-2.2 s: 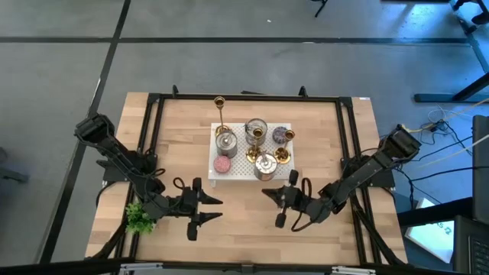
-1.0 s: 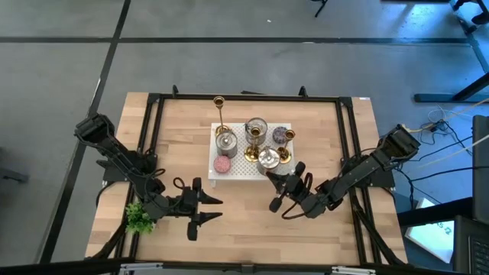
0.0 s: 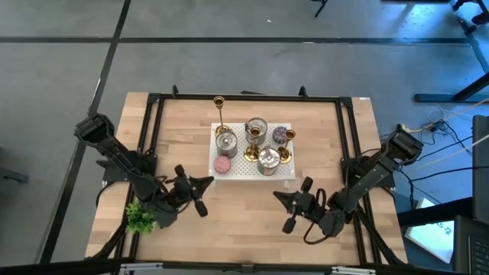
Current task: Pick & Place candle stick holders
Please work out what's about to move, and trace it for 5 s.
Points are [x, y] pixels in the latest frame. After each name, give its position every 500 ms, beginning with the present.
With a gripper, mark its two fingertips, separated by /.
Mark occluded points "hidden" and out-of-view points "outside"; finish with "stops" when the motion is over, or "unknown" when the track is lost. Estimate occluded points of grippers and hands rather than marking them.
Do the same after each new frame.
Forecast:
pink candle tin: [222, 164] [222, 164] [224, 164] [228, 164] [232, 164] [236, 164] [239, 162] stops
robot's left gripper: [214, 178]/[214, 179] [212, 167]/[212, 167] [213, 167]/[213, 167] [218, 166]/[218, 166] [224, 167]/[224, 167] [227, 167]/[227, 167] [233, 168]/[233, 168] [232, 184]/[232, 184] [224, 207]/[224, 207] stops
robot's right gripper: [274, 192]/[274, 192] [274, 194]/[274, 194] [274, 194]/[274, 194] [274, 194]/[274, 194] [274, 194]/[274, 194] [274, 194]/[274, 194] [274, 194]/[274, 194] [274, 196]/[274, 196] [273, 222]/[273, 222] [293, 216]/[293, 215] [297, 196]/[297, 196]

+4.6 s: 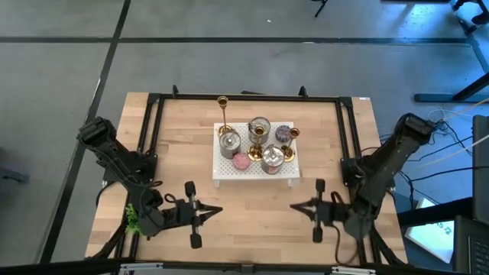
robot's right gripper: [291, 209]/[291, 209] [301, 192]/[301, 191] [315, 186]/[315, 186] [313, 178]/[313, 178] [308, 164]/[308, 164] [304, 156]/[304, 156] stops

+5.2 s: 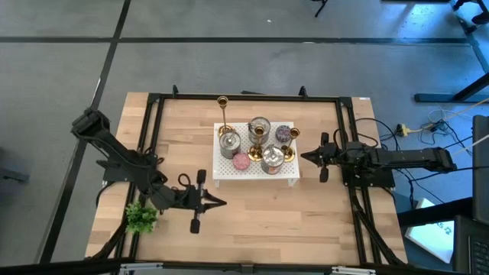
robot's left gripper: [228, 203]/[228, 204] [207, 192]/[207, 192] [193, 175]/[193, 175] [198, 168]/[198, 168] stops

